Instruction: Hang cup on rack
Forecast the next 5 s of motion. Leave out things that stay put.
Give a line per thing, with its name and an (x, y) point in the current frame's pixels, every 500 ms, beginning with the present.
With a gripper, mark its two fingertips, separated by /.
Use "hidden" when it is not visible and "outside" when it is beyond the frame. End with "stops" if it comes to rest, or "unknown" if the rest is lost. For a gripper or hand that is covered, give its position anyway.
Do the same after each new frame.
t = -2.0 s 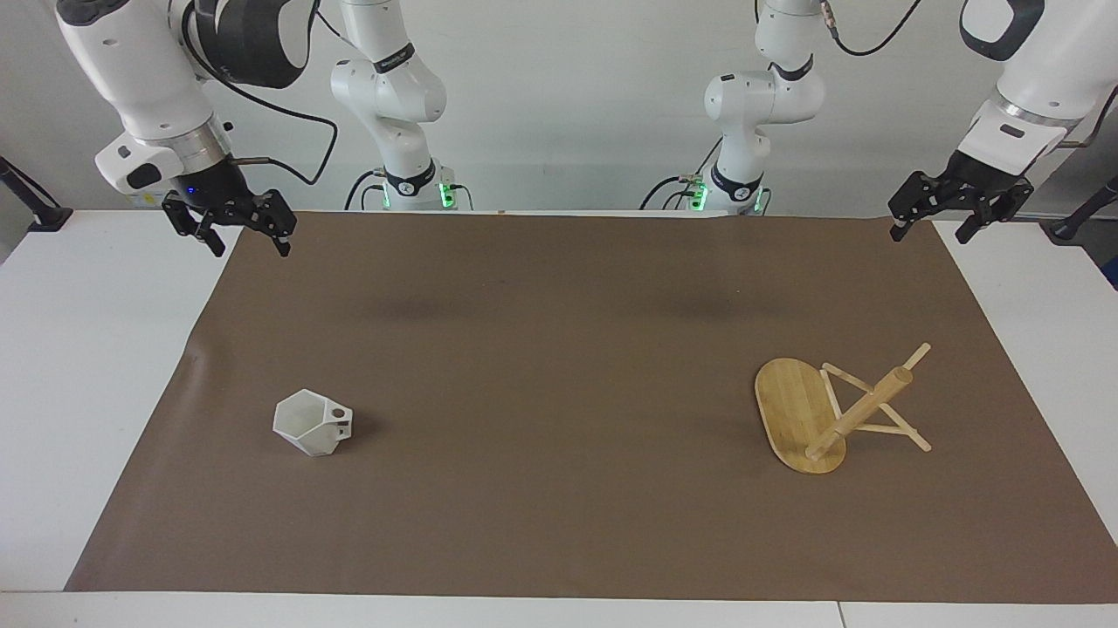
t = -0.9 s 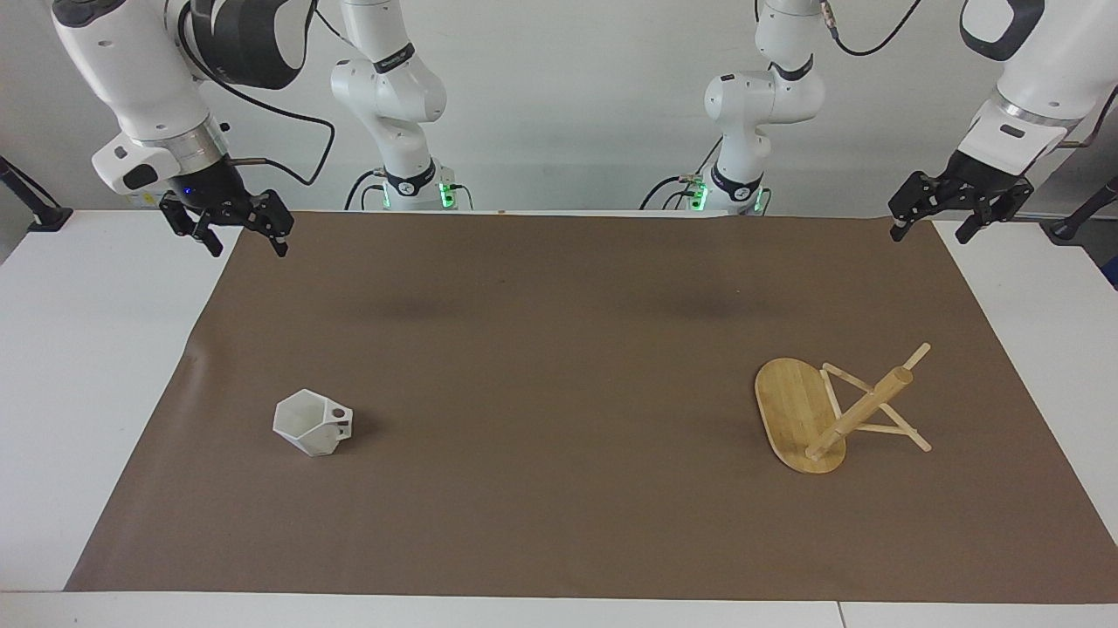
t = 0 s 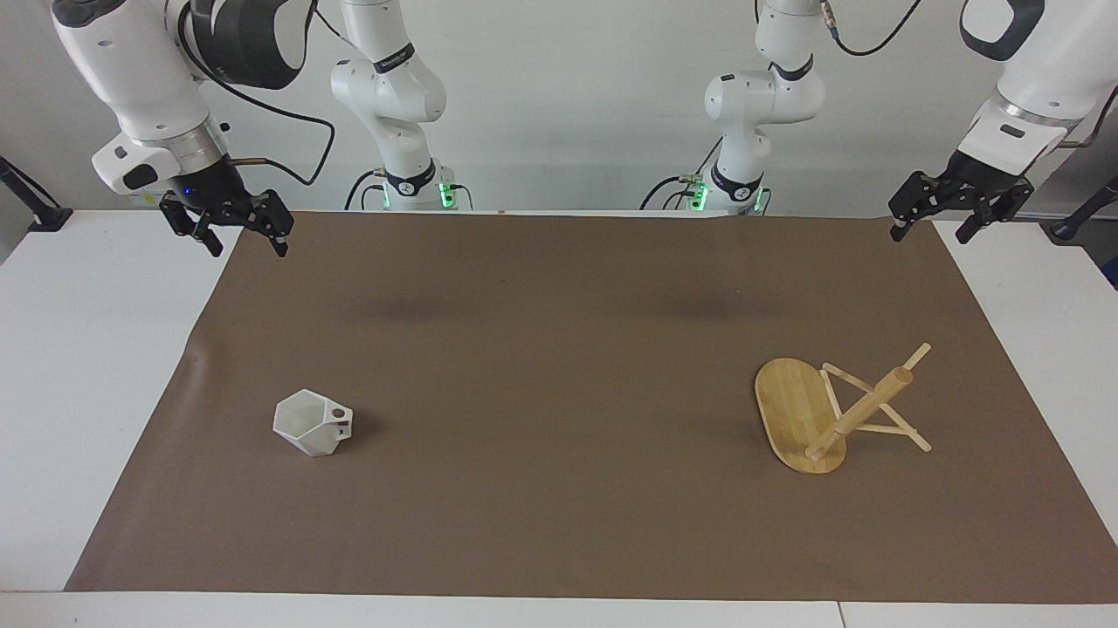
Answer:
robot's right gripper: (221, 253)/(281, 253) (213, 260)/(273, 260) (215, 322)/(272, 322) (219, 380)/(275, 380) (226, 409)/(282, 408) (245, 430)/(298, 429) (239, 421)/(294, 419) (242, 422)/(287, 420) (251, 425)/(283, 424) (262, 427)/(287, 426) (276, 429)/(292, 428)

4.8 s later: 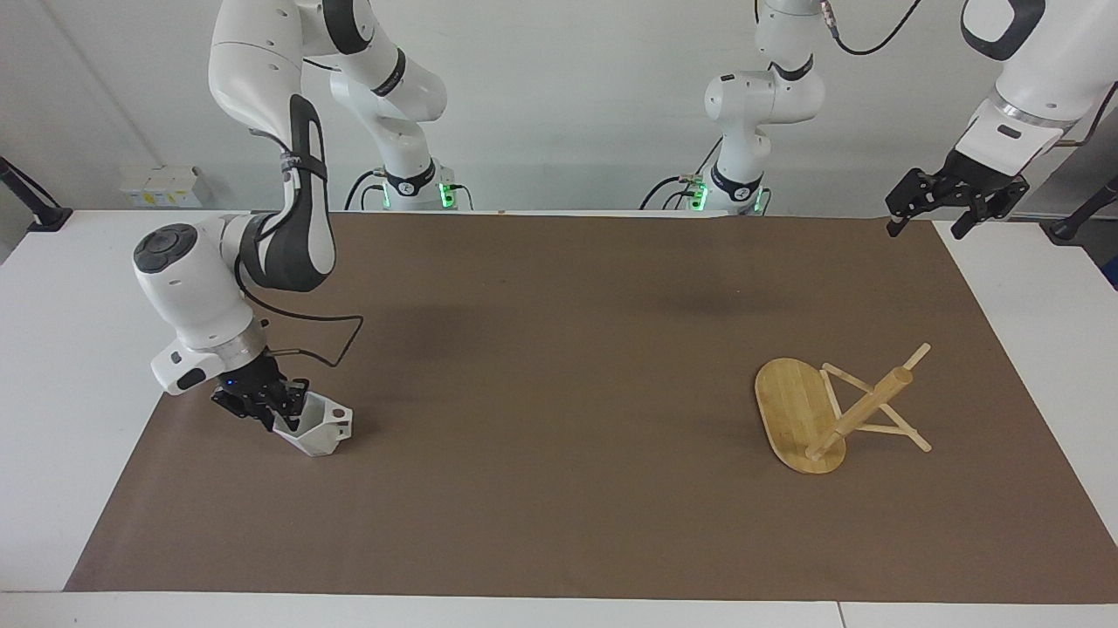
white hexagonal cup: (313, 422) (316, 422) (316, 422) (327, 413) (386, 365) (473, 325) (551, 303) (603, 305) (639, 310) (657, 285) (655, 272)
robot's left gripper: (896, 231)/(956, 232) (896, 231)/(956, 232) (896, 231)/(956, 232) (896, 231)/(956, 232) (896, 230)/(957, 232) (896, 230)/(957, 232) (876, 231)/(938, 234) (840, 230)/(905, 246) (790, 240)/(845, 273) (770, 247)/(815, 286) (740, 258)/(783, 302)
robot's right gripper: (272, 428)/(296, 428) (281, 429)/(287, 428) (283, 428)/(286, 428) (295, 416)/(297, 416) (352, 366)/(354, 365) (439, 327)/(441, 327) (517, 312)/(519, 311) (566, 313)/(567, 313) (614, 315)/(615, 315) (620, 298)/(622, 298) (620, 286)/(622, 286)

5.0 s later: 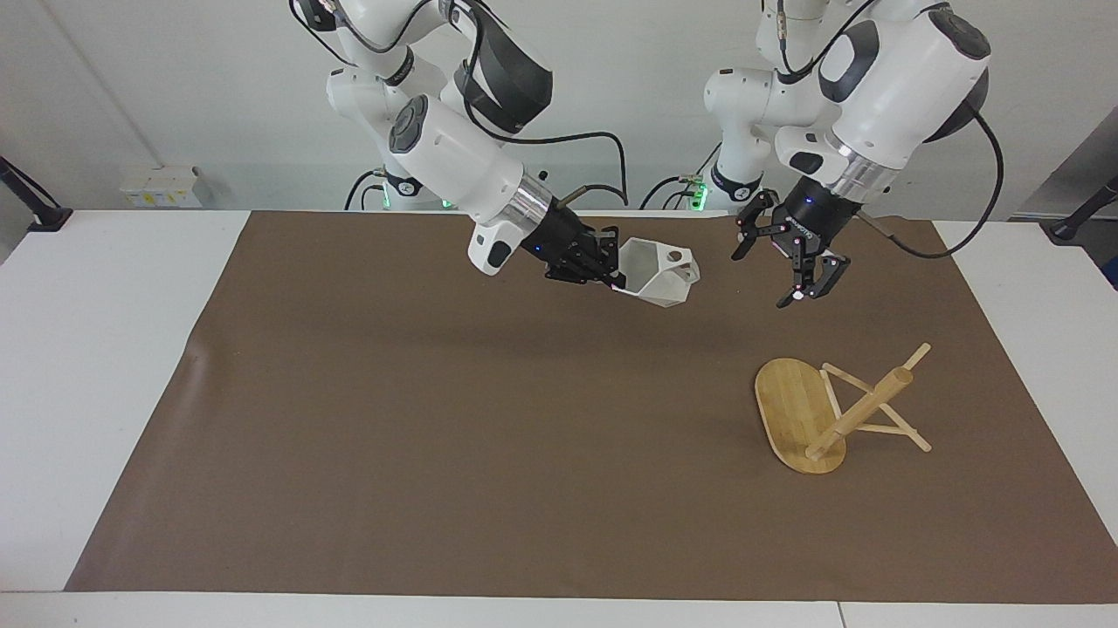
robot's left gripper: (741, 258)/(783, 301) (706, 265)/(739, 310) (679, 266)/(706, 312) (666, 269)/(690, 315) (661, 269)/(685, 316) (663, 268)/(686, 315) (665, 265)/(687, 313) (660, 263)/(683, 311) (659, 272)/(676, 308) stops
robot's right gripper: (620, 286)/(622, 286) (618, 285)/(620, 284) (618, 285)/(620, 284) (619, 290)/(621, 289) (623, 290)/(625, 290) (626, 289)/(627, 288) (626, 288)/(628, 287) (626, 287)/(628, 286) (626, 285)/(627, 284) (622, 287)/(631, 283) (594, 295)/(632, 279)

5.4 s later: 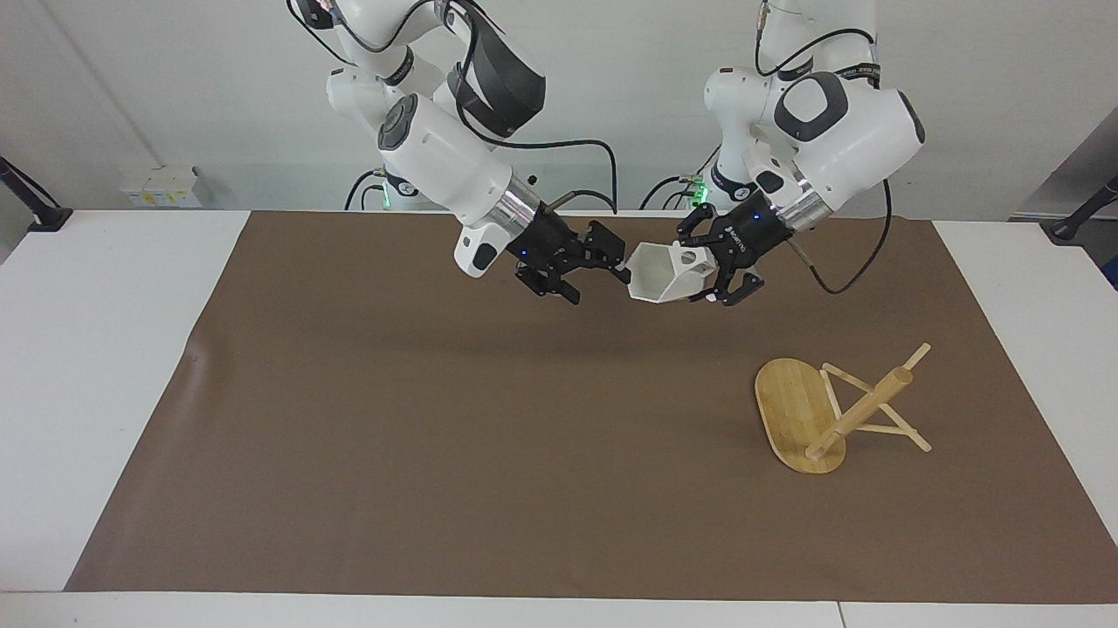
white hexagonal cup: (667, 272) (686, 284) (709, 297) (745, 329) (768, 350) (793, 367) (801, 376) (819, 386) (834, 394) (832, 395) (833, 404)
robot's left gripper: (668, 266)/(692, 301) (678, 266)/(707, 299) (706, 285)/(743, 308) (722, 309)/(761, 324) (752, 342)/(790, 350) (761, 356)/(801, 361) (769, 369)/(808, 373) (782, 374)/(819, 375) (790, 378)/(825, 376) stops
robot's right gripper: (578, 300)/(625, 280) (553, 302)/(603, 281) (411, 318)/(471, 303) (290, 318)/(349, 305) (212, 280)/(274, 276) (196, 271)/(262, 273) (244, 266)/(310, 264) (252, 255)/(316, 254) (259, 256)/(323, 253) (273, 255)/(337, 250) (268, 255)/(332, 251)

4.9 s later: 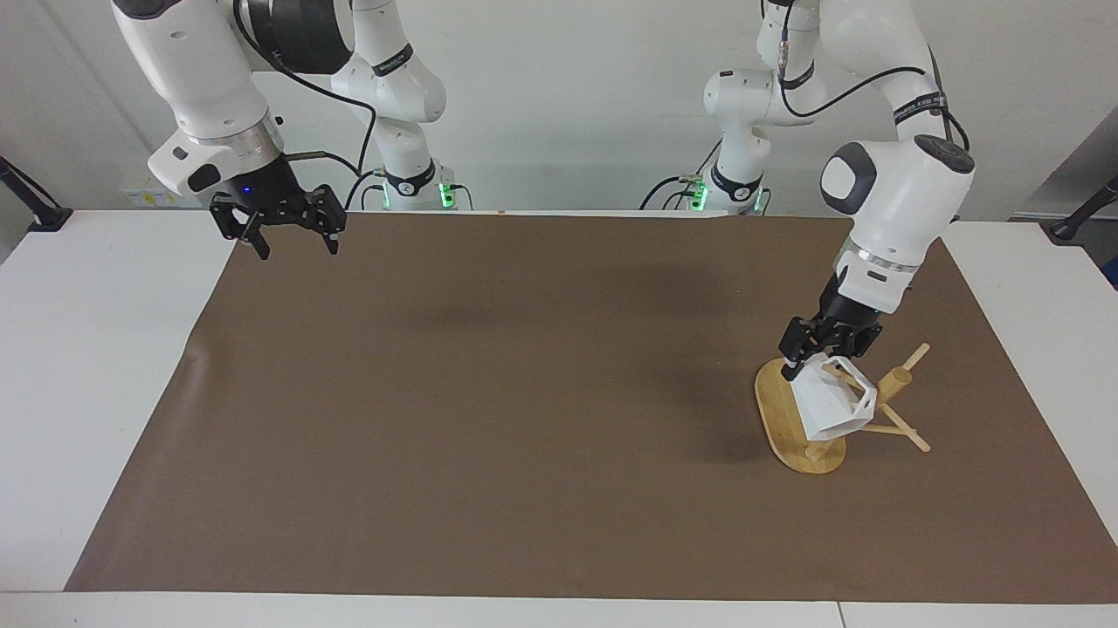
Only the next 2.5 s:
robot's left gripper: (789, 377)/(825, 375) (788, 374)/(834, 371) (811, 317)/(863, 323) (851, 267)/(910, 274) (876, 230)/(937, 235) (877, 233)/(938, 235)
robot's right gripper: (269, 255)/(332, 250) (251, 254)/(314, 251) (248, 253)/(311, 251) (240, 252)/(302, 251) (231, 252)/(294, 252) (222, 251)/(286, 252)

